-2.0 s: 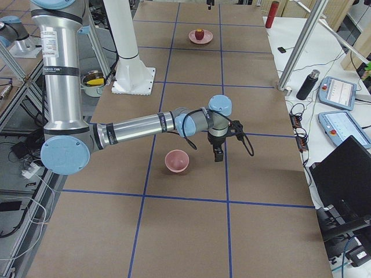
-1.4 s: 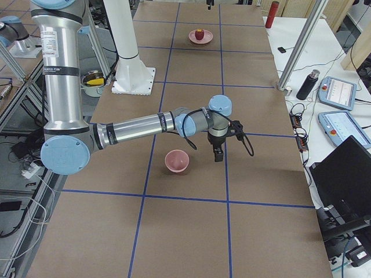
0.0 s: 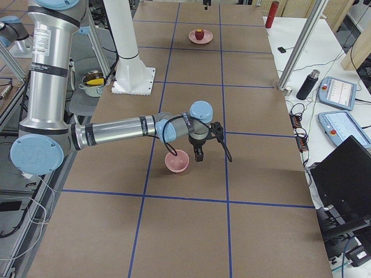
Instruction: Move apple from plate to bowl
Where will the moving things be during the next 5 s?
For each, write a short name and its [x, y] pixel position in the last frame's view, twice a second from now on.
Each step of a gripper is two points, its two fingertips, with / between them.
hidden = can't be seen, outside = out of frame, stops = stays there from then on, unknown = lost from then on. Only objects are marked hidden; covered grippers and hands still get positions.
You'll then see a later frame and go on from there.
pink bowl: [177, 161] [177, 161] [177, 161] [177, 159] [178, 156] [179, 153] [193, 129] [215, 95] [222, 82] [222, 79] [221, 78]
left gripper: [206, 10]/[207, 8] [206, 10]/[207, 8] [206, 10]/[207, 8] [206, 10]/[207, 8] [206, 10]/[207, 8] [206, 10]/[207, 8] [205, 14]/[206, 12] [204, 21]/[204, 18] [202, 27]/[202, 24] [199, 34]/[200, 30] [199, 36]/[199, 32]
right gripper: [199, 162]/[198, 156] [194, 169]/[193, 164] [184, 174]/[184, 168] [184, 174]/[184, 168] [185, 170]/[185, 165] [186, 166]/[186, 162] [199, 141]/[199, 137] [217, 104]/[218, 101] [223, 90]/[223, 87] [224, 86]/[224, 83] [222, 86]/[223, 83]

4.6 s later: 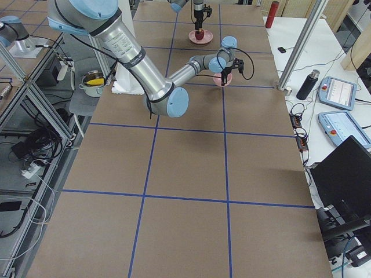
red apple: [199, 34] [200, 34] [200, 35] [202, 36] [205, 37] [209, 48] [212, 59] [215, 69] [217, 75] [218, 77] [219, 77]
left gripper: [198, 35]/[199, 32] [199, 36]/[199, 32] [199, 36]/[200, 33] [202, 37]/[202, 34] [205, 39]/[206, 35] [209, 50]/[210, 46] [213, 61]/[213, 57] [216, 72]/[216, 67] [217, 78]/[218, 73] [218, 79]/[218, 74] [215, 65]/[216, 60]
right gripper: [224, 85]/[224, 82] [222, 86]/[222, 83] [220, 87]/[221, 83] [221, 90]/[222, 87] [224, 95]/[225, 91] [226, 113]/[227, 108] [227, 123]/[228, 119] [227, 128]/[228, 123] [227, 131]/[228, 126] [227, 131]/[228, 126] [228, 143]/[229, 137]

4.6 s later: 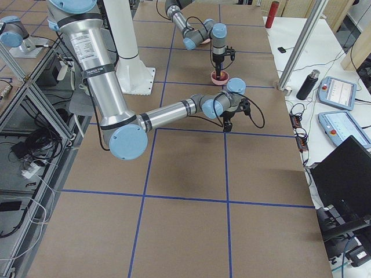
left gripper: [218, 80]/[219, 75] [215, 59]/[215, 55] [211, 38]/[212, 35] [208, 17]/[209, 14] [208, 13]/[209, 11] [208, 11]/[209, 9] stops
right gripper: [227, 131]/[228, 126] [229, 147]/[229, 141] [230, 162]/[230, 157] [232, 178]/[231, 172] [232, 175]/[231, 170] stops

